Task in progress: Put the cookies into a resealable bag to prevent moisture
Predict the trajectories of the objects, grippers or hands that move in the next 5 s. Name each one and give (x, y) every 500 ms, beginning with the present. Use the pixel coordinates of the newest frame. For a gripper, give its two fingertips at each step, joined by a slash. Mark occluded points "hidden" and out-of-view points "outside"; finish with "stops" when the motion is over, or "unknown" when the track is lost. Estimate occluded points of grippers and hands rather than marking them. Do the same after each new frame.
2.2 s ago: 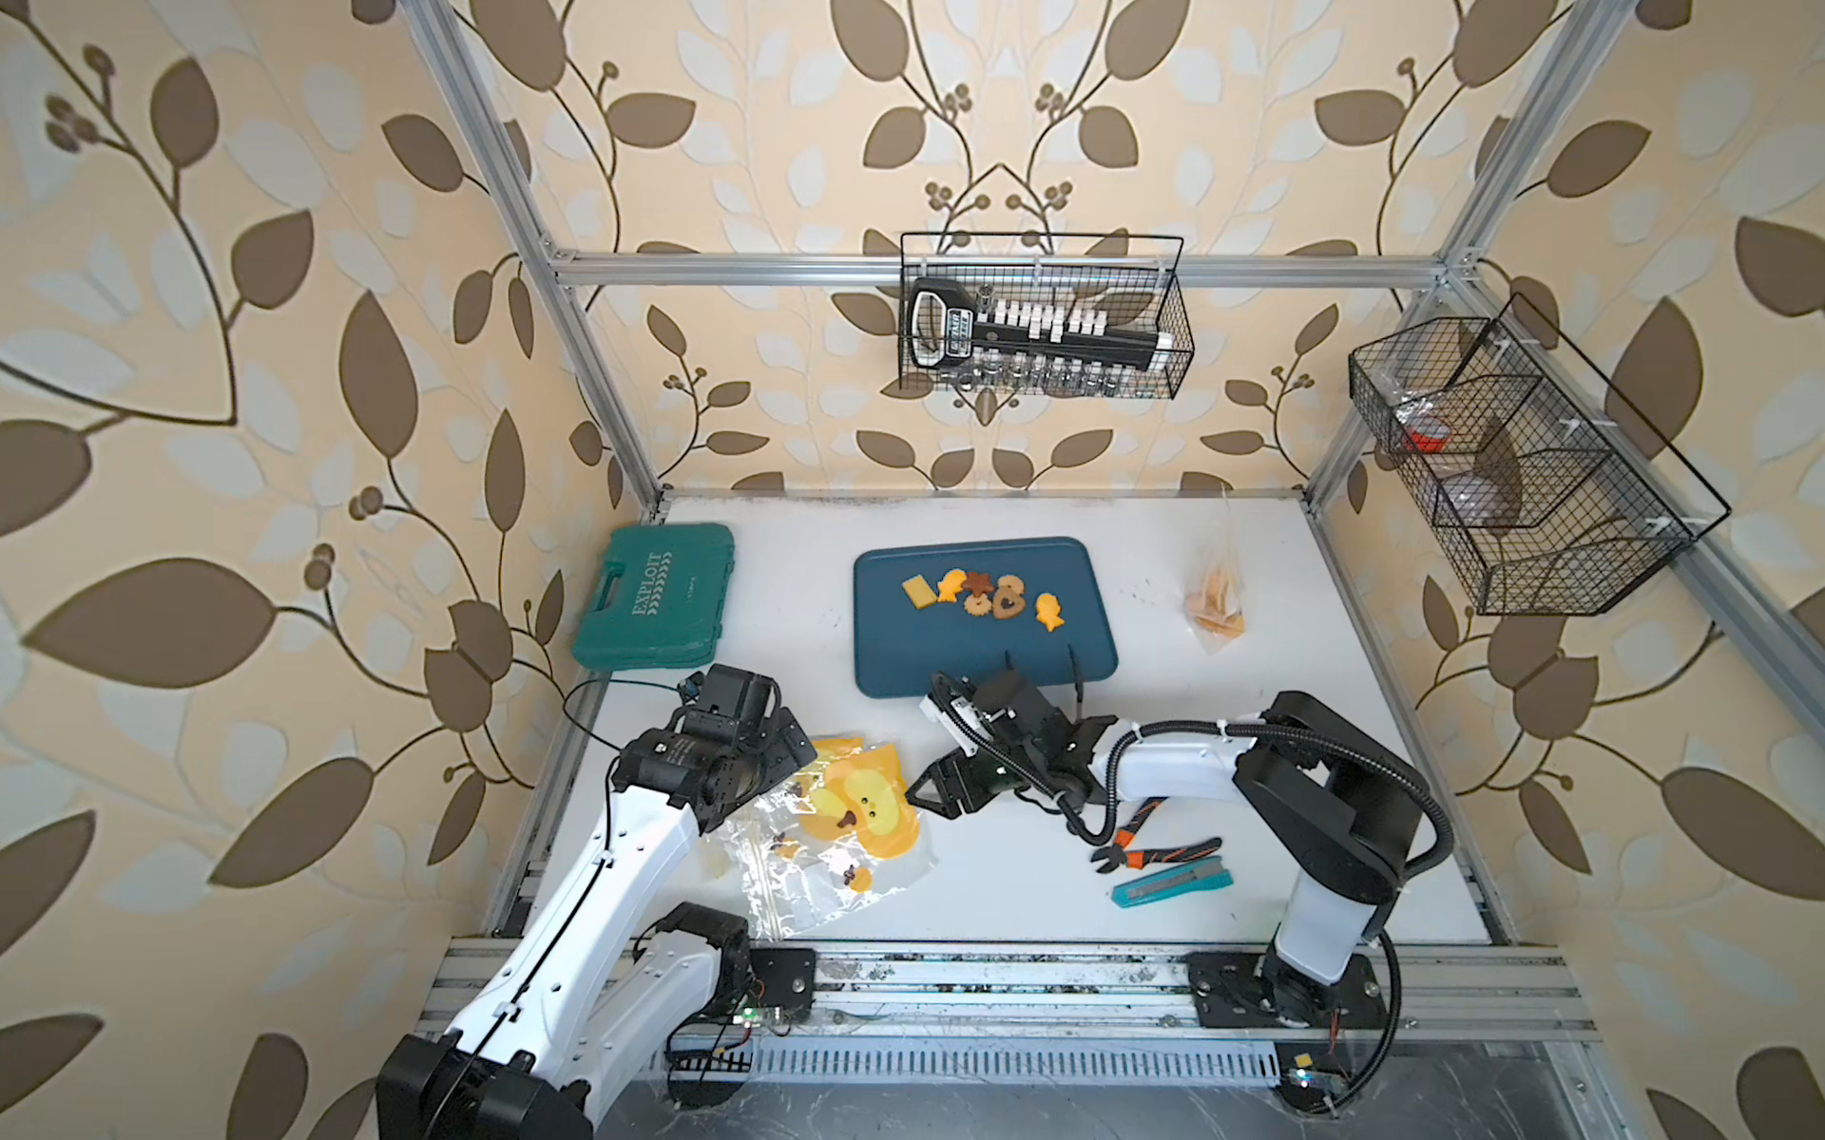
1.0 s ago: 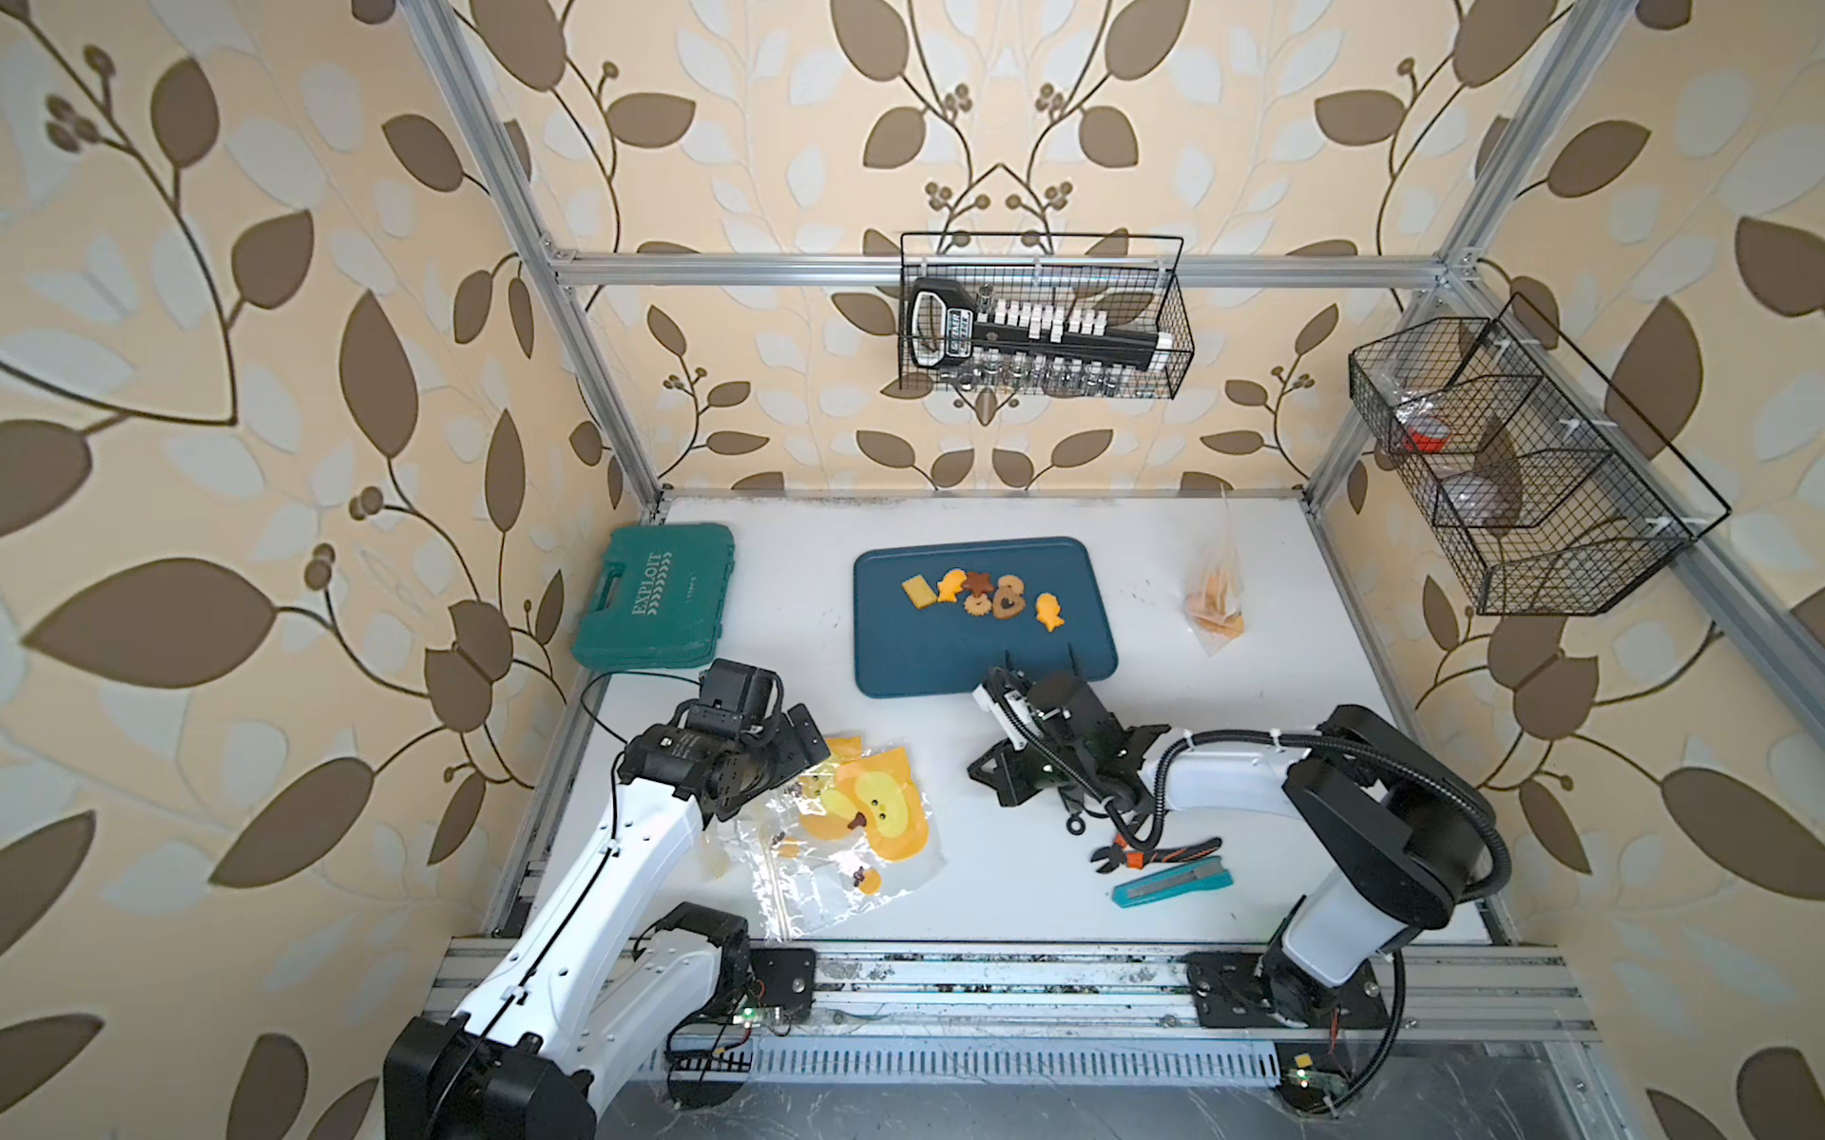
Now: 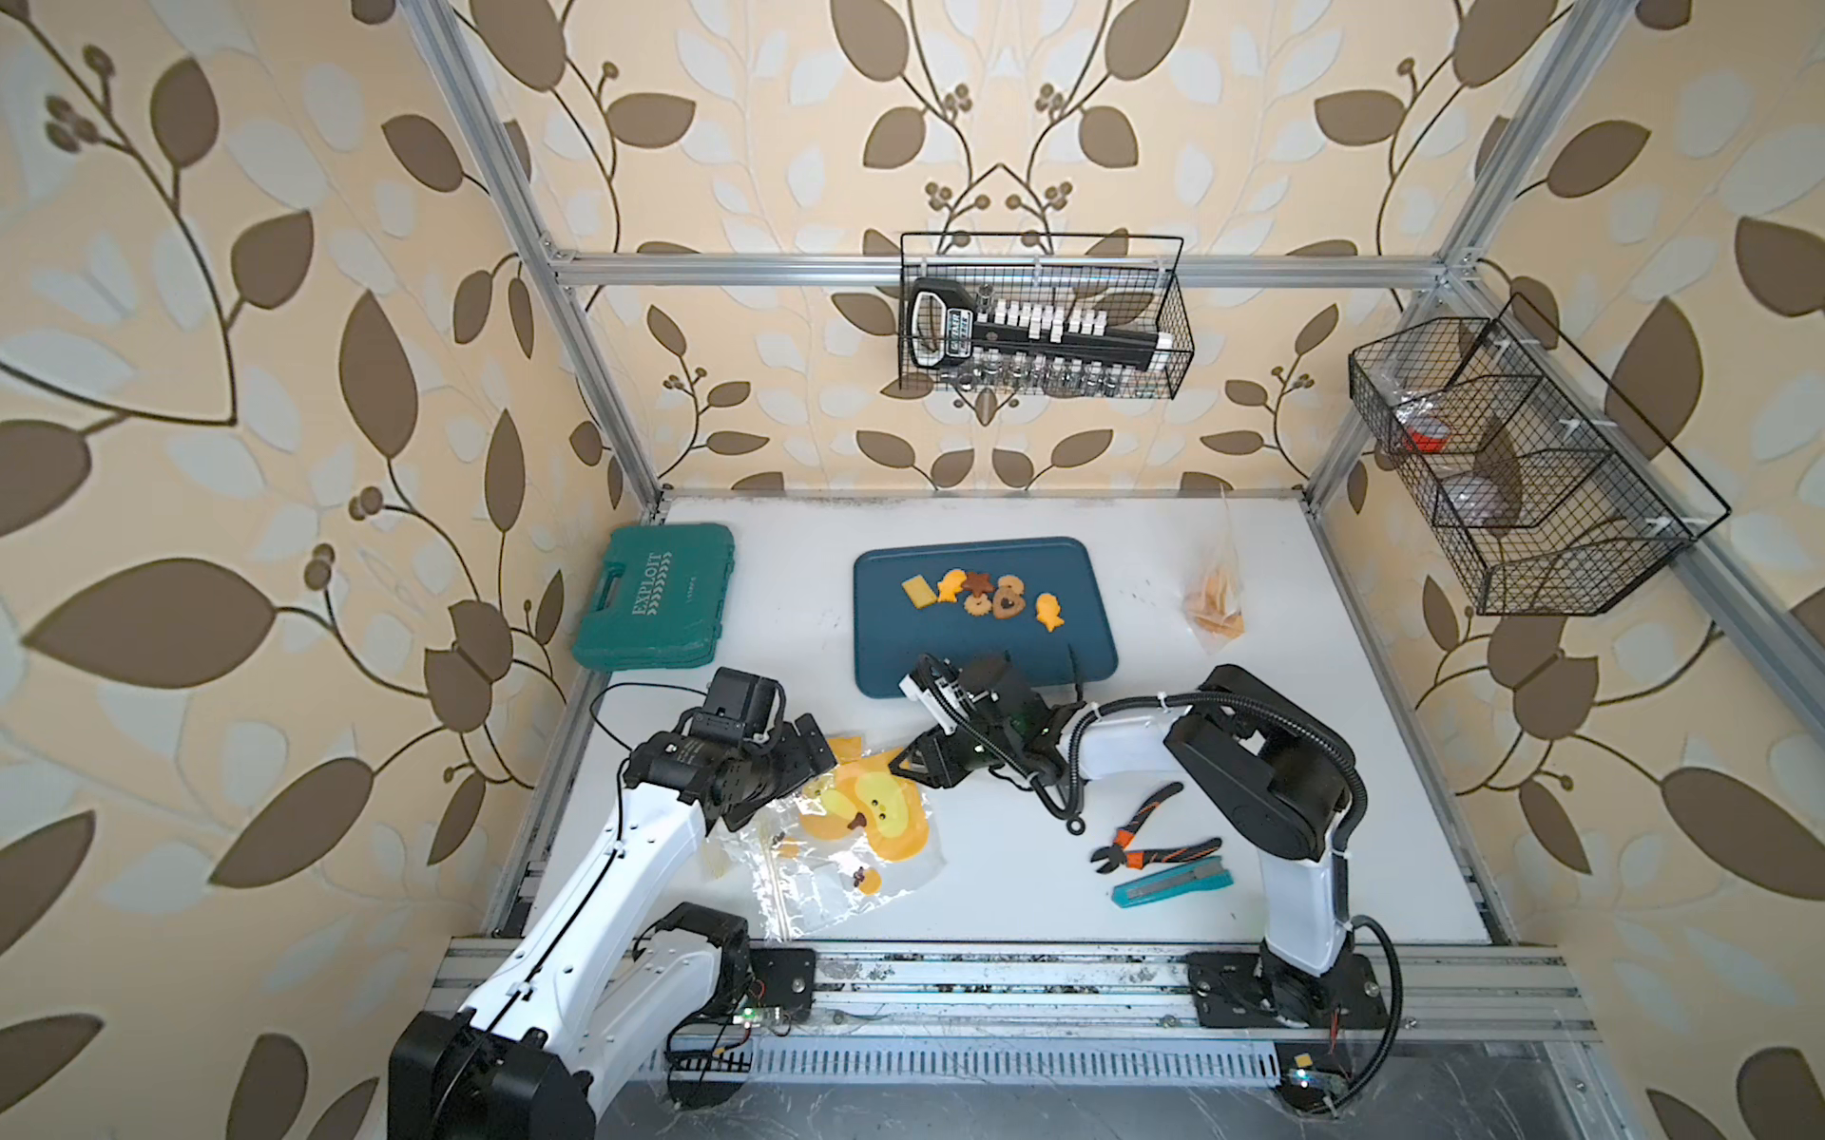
clear resealable bag with yellow duck print: (847, 838) (917, 809) (952, 791) stops
robot's left gripper: (763, 793)/(825, 752) (775, 783)/(830, 750) (840, 788)/(850, 784) (835, 778)/(839, 777) (845, 778)/(849, 776) (856, 779)/(869, 774) (873, 780)/(889, 773) (868, 773)/(876, 770) (860, 781)/(863, 780) stops
robot's right gripper: (892, 768)/(906, 758) (974, 740)/(975, 740) (1013, 740)/(1013, 740) stops

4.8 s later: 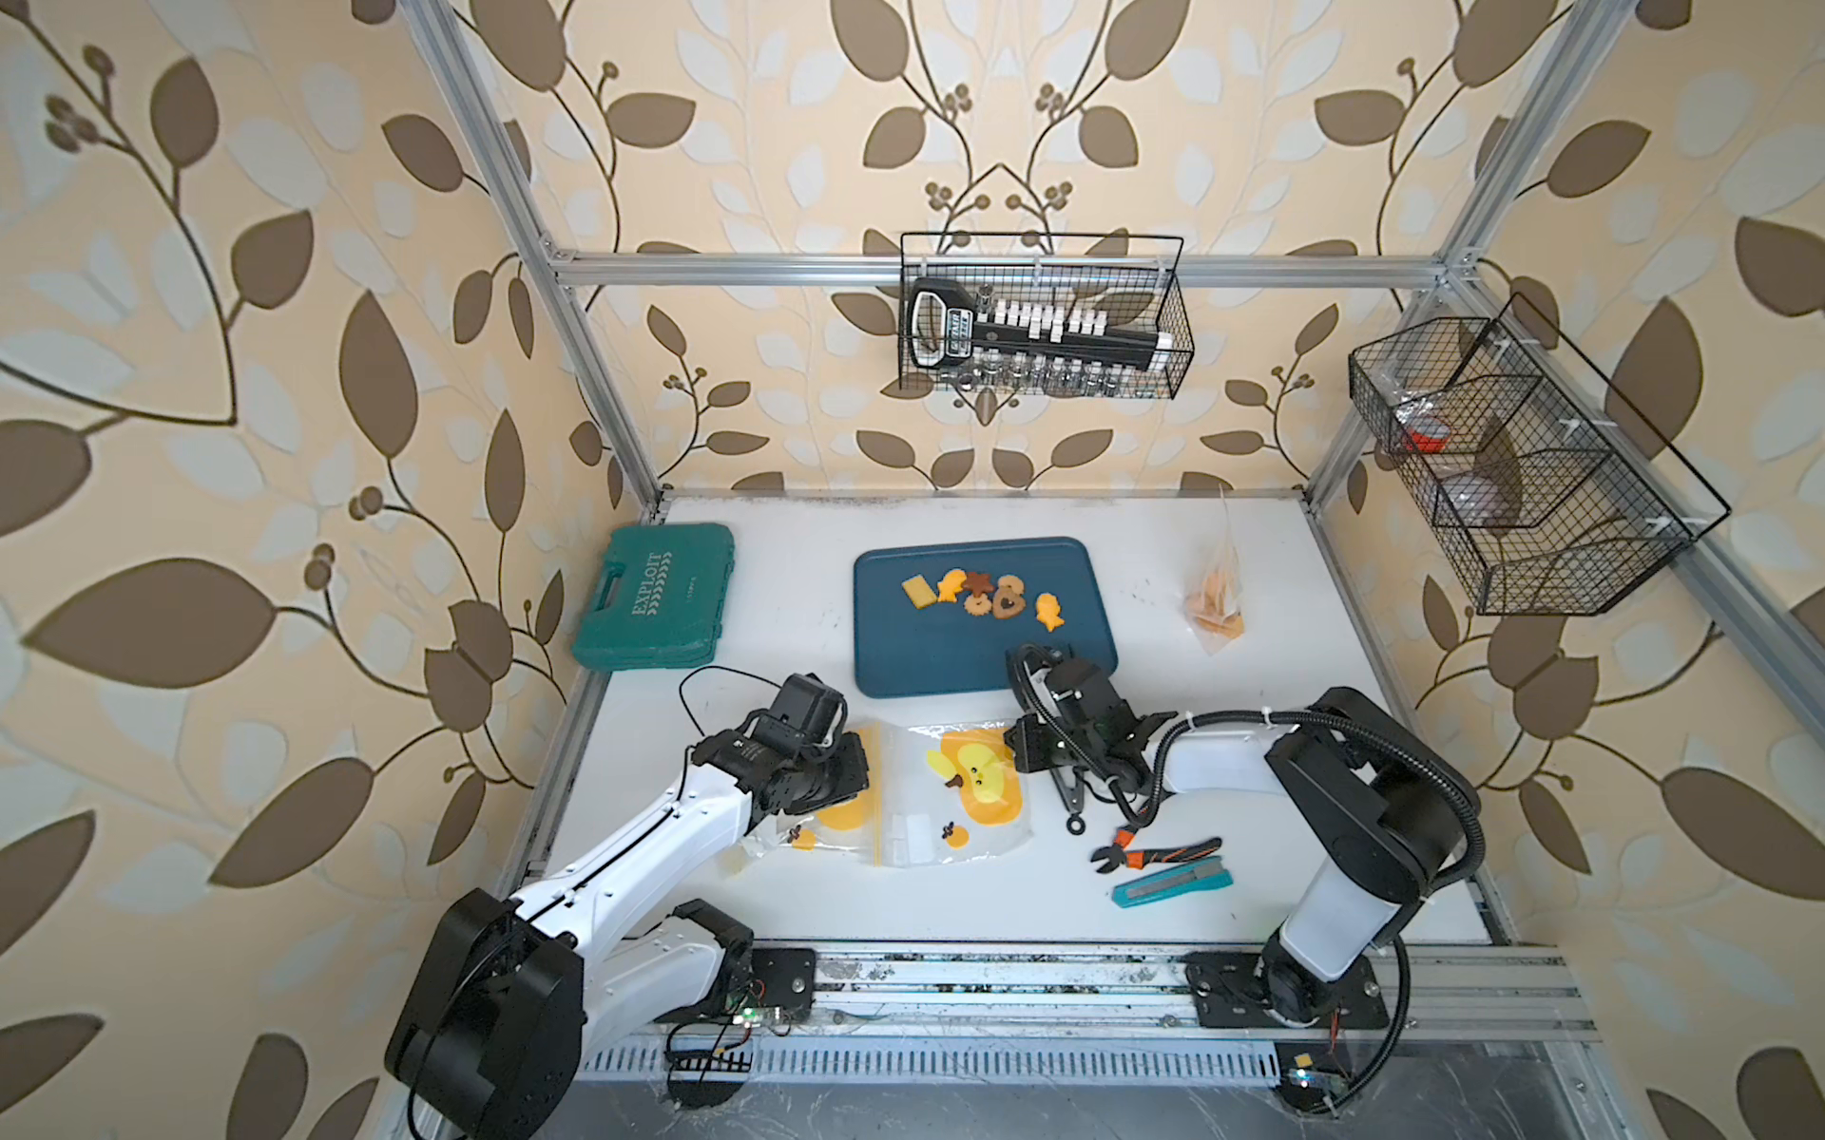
robot's left gripper: (855, 777)/(859, 776) (855, 779)/(859, 778) (864, 782)/(873, 779) (868, 786)/(883, 781) (861, 785)/(870, 782) (852, 795)/(857, 794) (863, 796)/(867, 795) (854, 789)/(858, 787) (862, 787)/(869, 785) (878, 786)/(886, 783) (886, 791)/(897, 788)

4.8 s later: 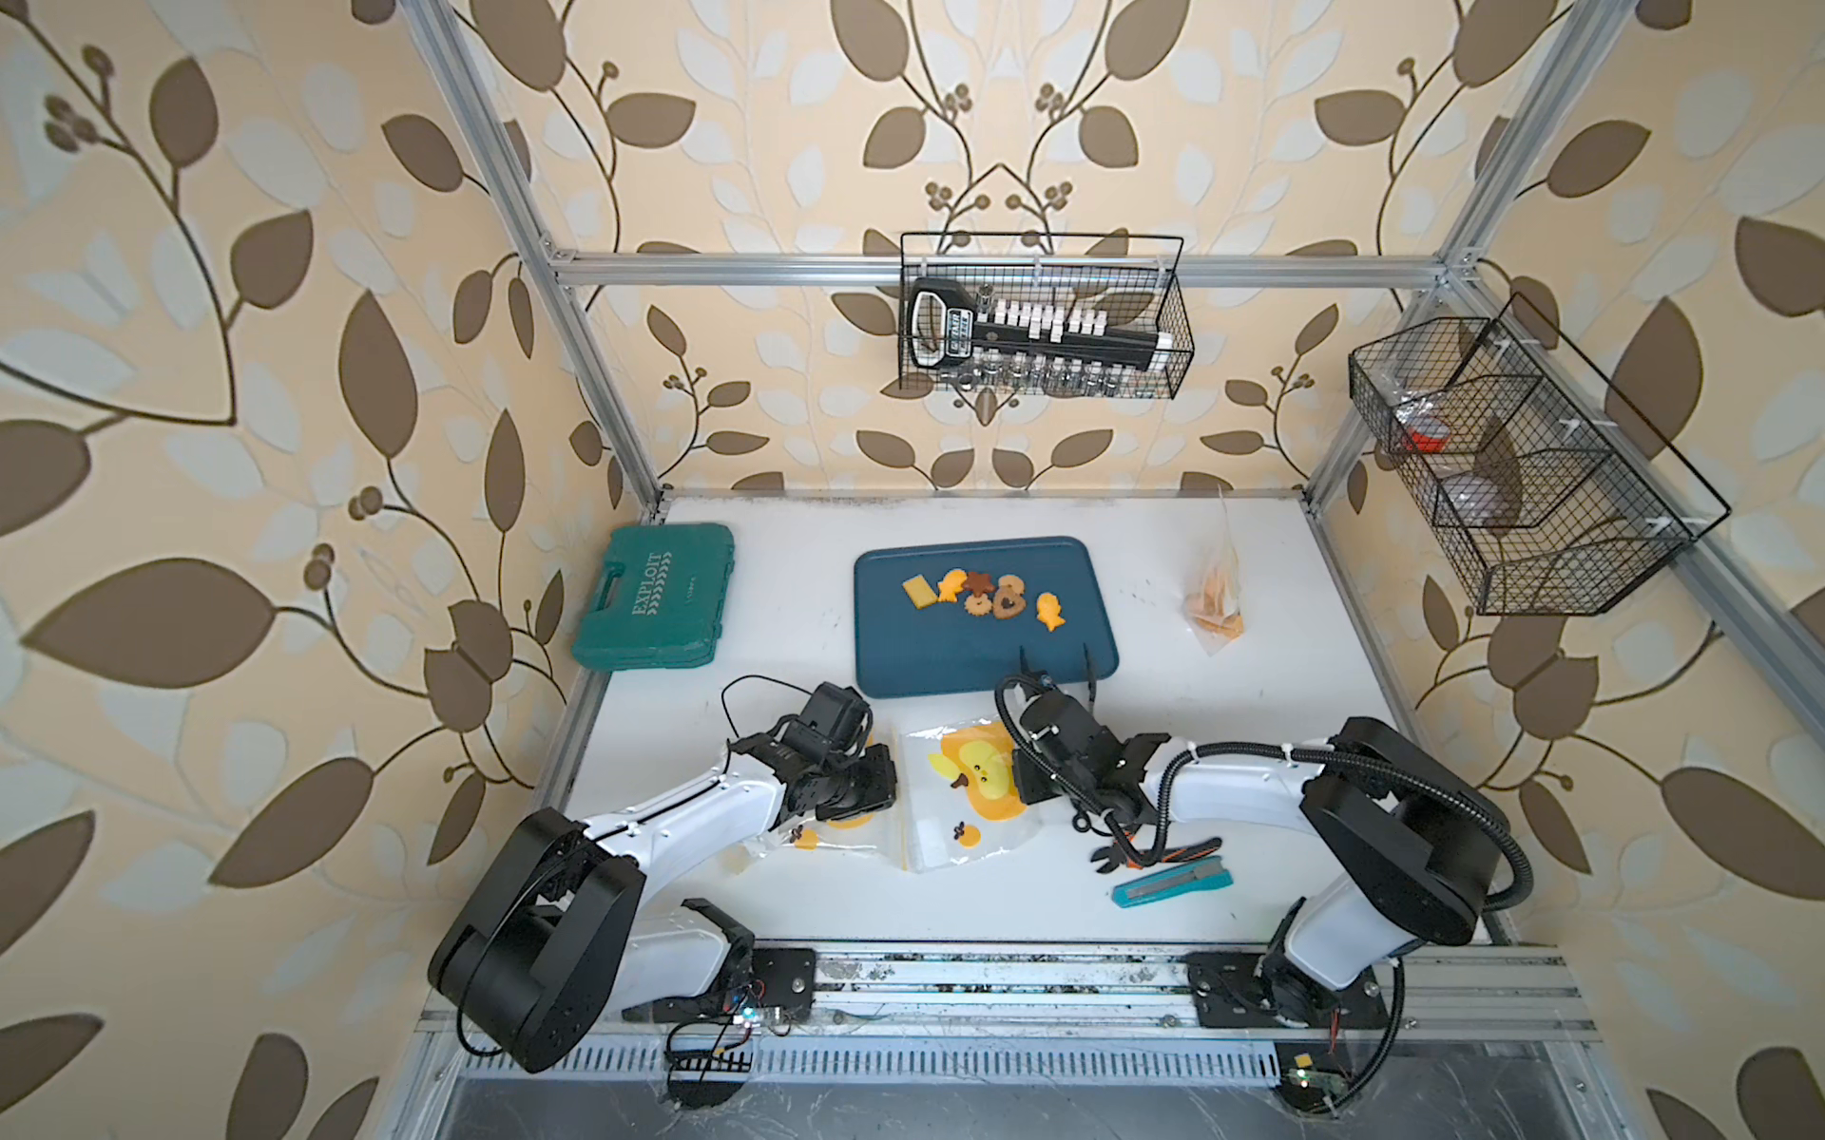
robot's left gripper: (887, 793)/(899, 789) (871, 779)/(883, 775) (859, 798)/(869, 795) (855, 792)/(865, 789) (857, 792)/(865, 789) (866, 794)/(873, 791) (855, 819)/(861, 816) (862, 846)/(866, 845) (865, 843)/(871, 841) (878, 833)/(886, 831) (859, 829)/(866, 827)
robot's right gripper: (1017, 763)/(1023, 761) (1014, 761)/(1032, 756) (974, 769)/(981, 764) (926, 792)/(927, 791) stops

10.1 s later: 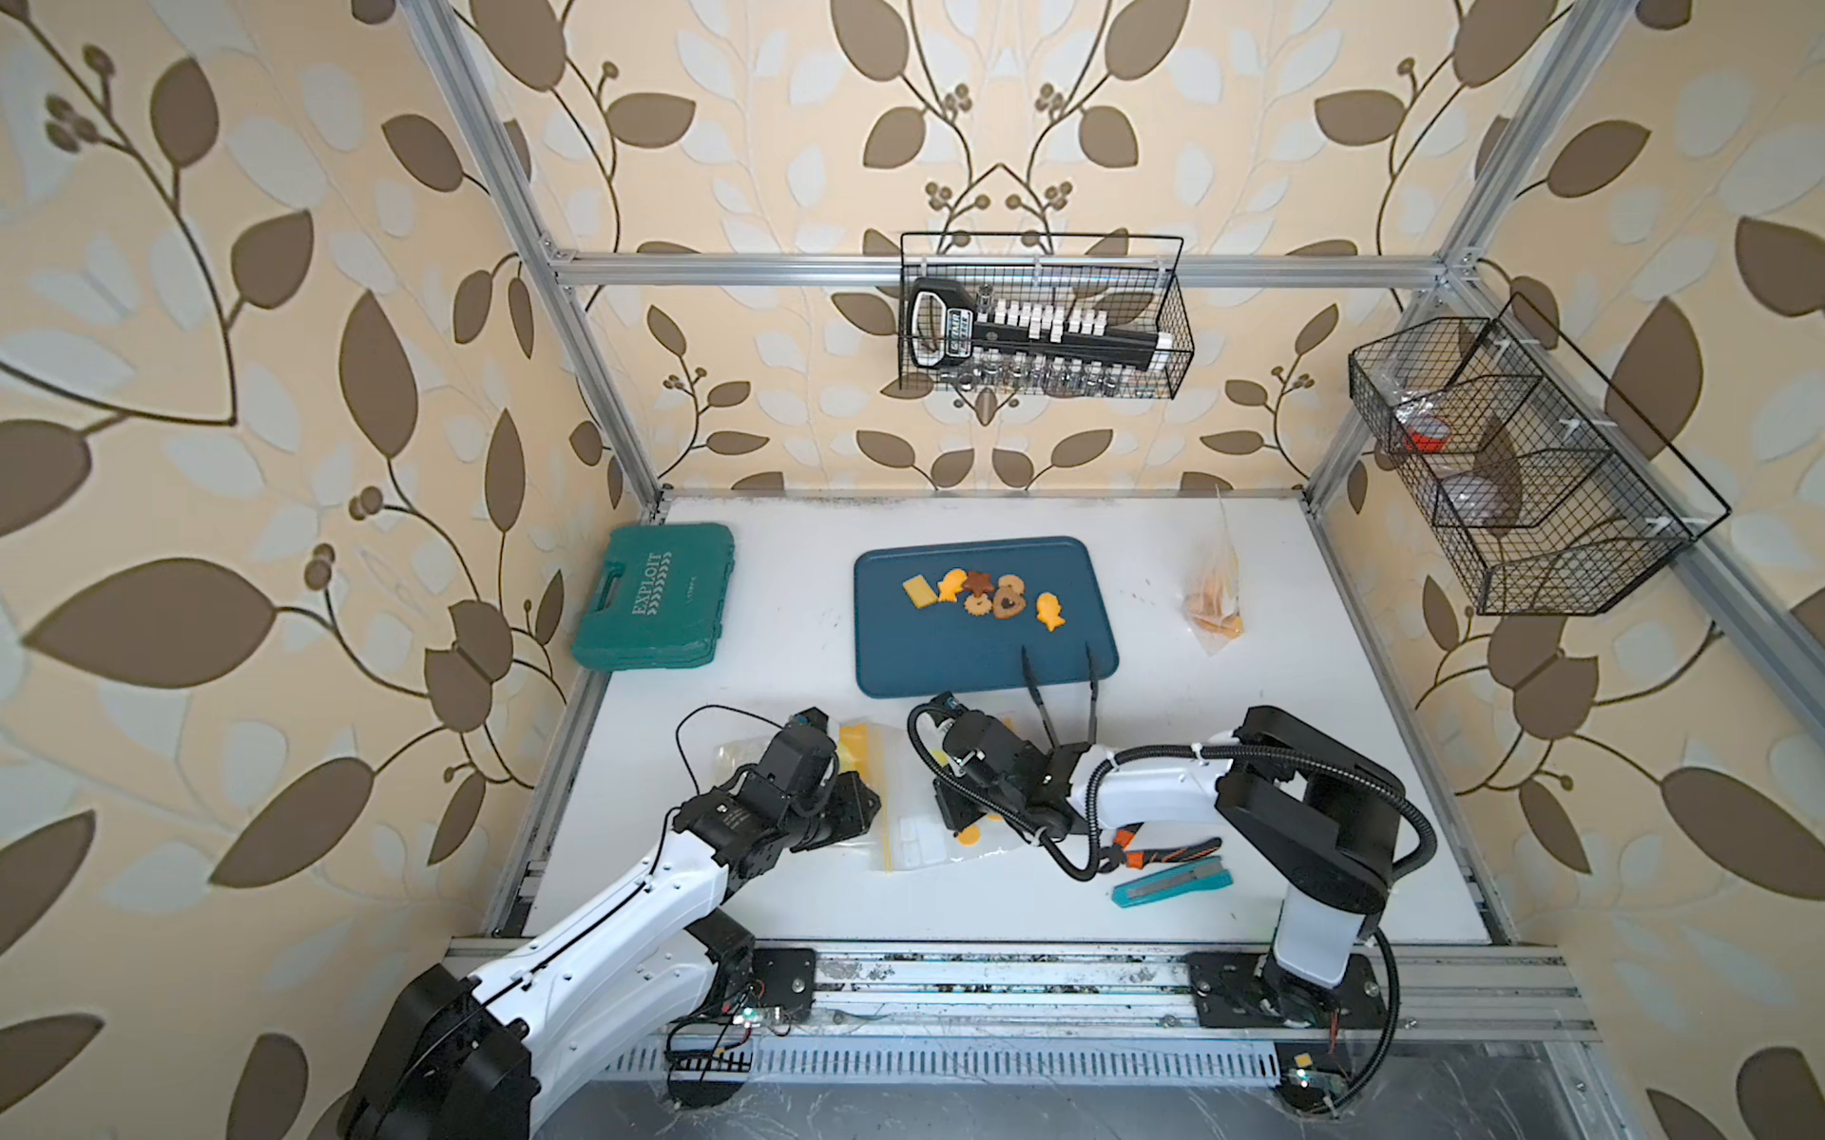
robot's left gripper: (862, 806)/(876, 802) (840, 772)/(846, 770) (858, 745)/(862, 744) (861, 752)/(862, 752) (859, 757)/(859, 756) (869, 756)/(869, 755) (873, 753)/(873, 753) (862, 768)/(864, 768) (866, 774)/(870, 772) (871, 777)/(875, 776) (883, 786)/(890, 784)

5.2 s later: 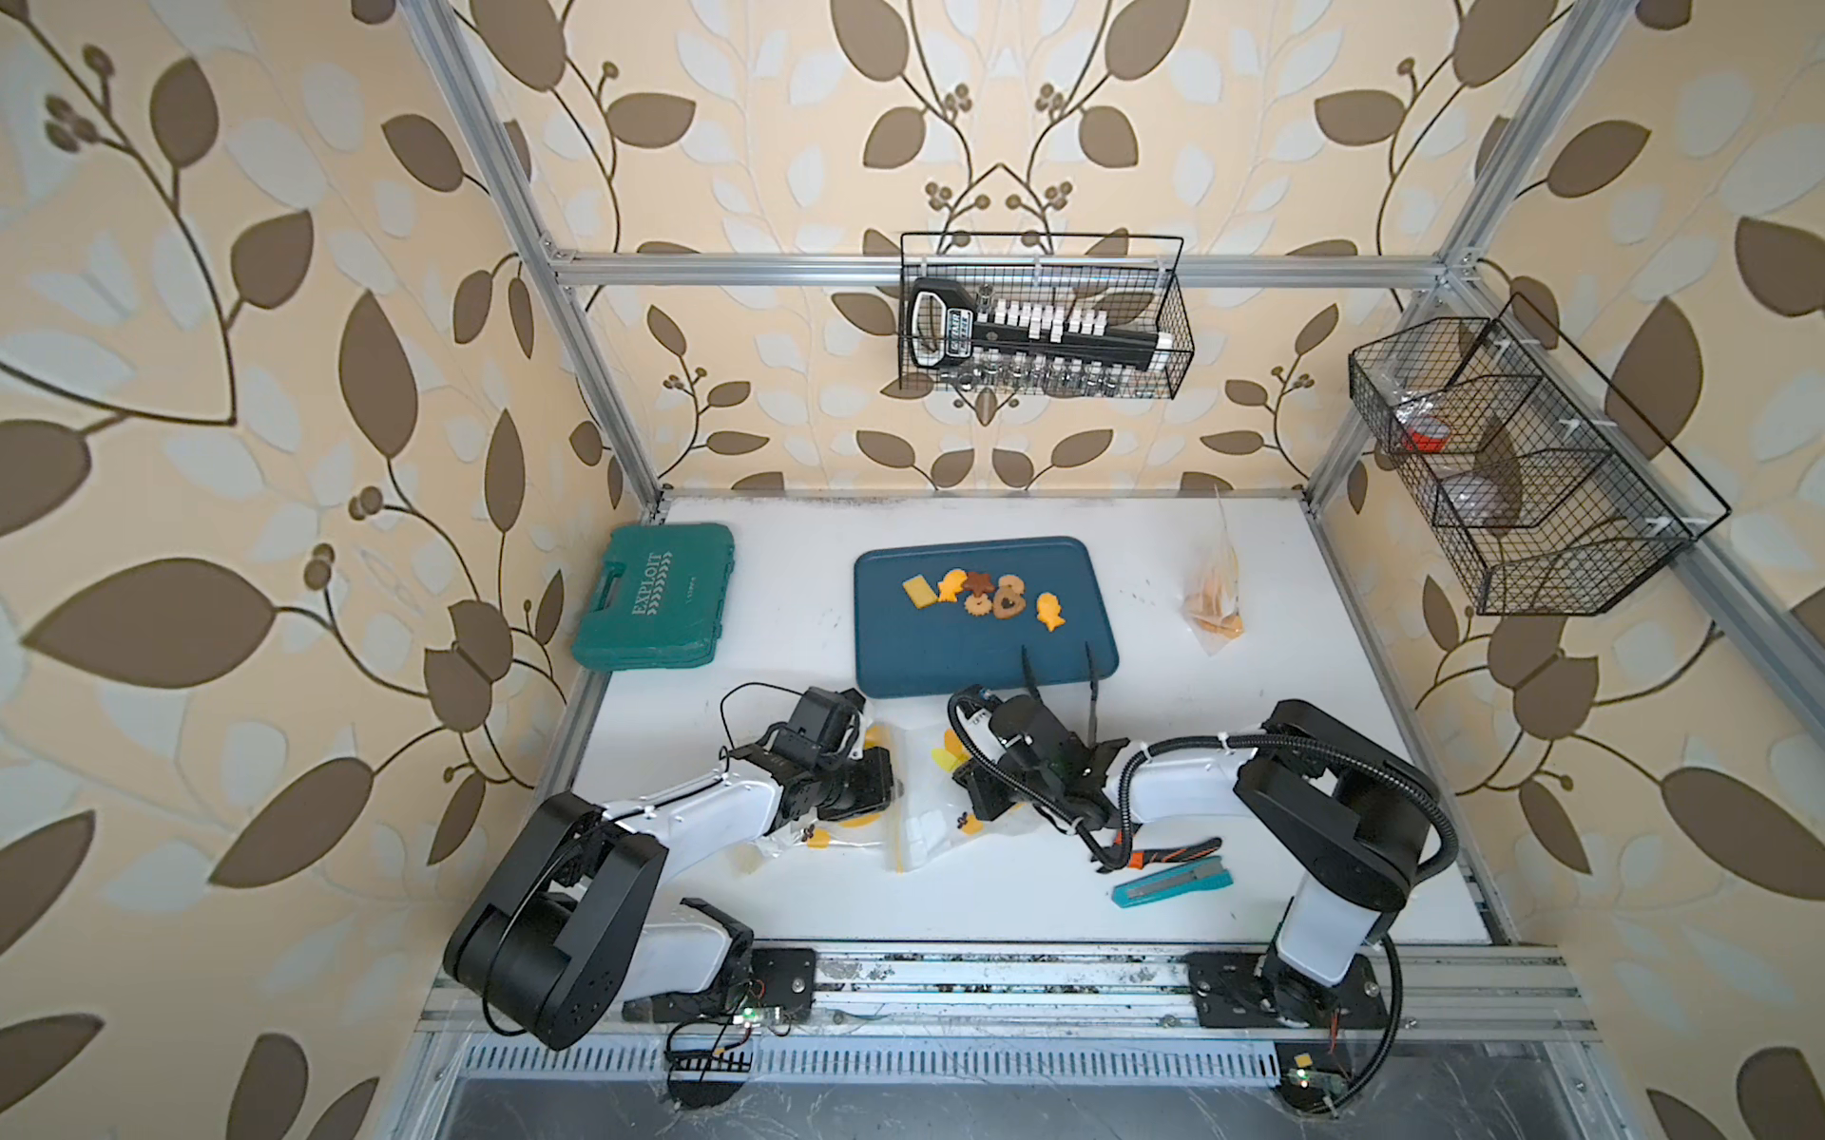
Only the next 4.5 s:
clear resealable bag with yellow duck print: (967, 789) (924, 732) (812, 650) (842, 680) (850, 687) (860, 677) (802, 678) stops
black kitchen tongs: (1067, 732) (1067, 732) (1067, 732) (1067, 732) (1067, 732) (1067, 732) (1067, 732) (1067, 730) (1074, 697) (1081, 664)
robot's left gripper: (897, 791)/(901, 789) (892, 737)/(893, 737) (762, 603)/(763, 603) (897, 663)/(897, 663) (903, 658)/(903, 658) (862, 646)/(863, 646) (823, 635)/(824, 635) stops
robot's right gripper: (958, 778)/(958, 777) (969, 782)/(983, 773) (985, 704)/(1027, 692) (938, 687)/(973, 688) (896, 666)/(925, 671) (941, 668)/(942, 668) (977, 674)/(1037, 672) (1050, 751)/(1118, 747) (1052, 731)/(1098, 728) (1063, 658)/(1106, 654)

